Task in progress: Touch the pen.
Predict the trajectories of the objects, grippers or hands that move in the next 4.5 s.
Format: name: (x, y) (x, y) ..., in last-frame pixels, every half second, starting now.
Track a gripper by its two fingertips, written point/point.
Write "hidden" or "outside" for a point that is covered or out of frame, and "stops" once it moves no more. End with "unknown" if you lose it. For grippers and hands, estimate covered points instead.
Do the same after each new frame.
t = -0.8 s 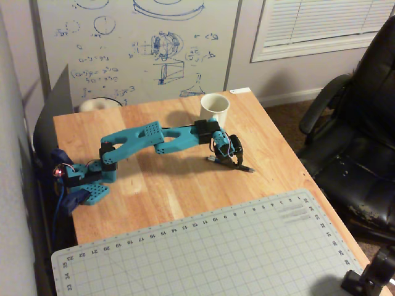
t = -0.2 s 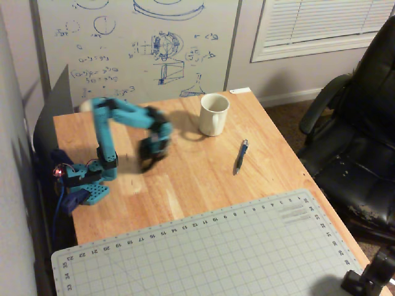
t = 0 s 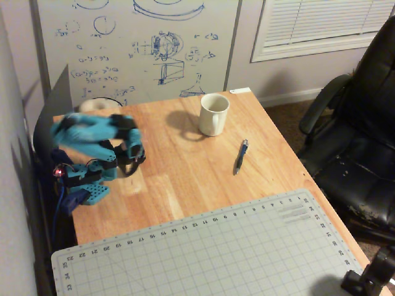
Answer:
black robot gripper: (128, 176)/(125, 176) (143, 169)/(140, 170) (149, 164)/(146, 165) (157, 158)/(155, 160) (188, 152)/(186, 153) (219, 145)/(217, 147) (228, 150)/(225, 152) (237, 155)/(234, 157) (244, 159)/(241, 162) (244, 159)/(241, 162)

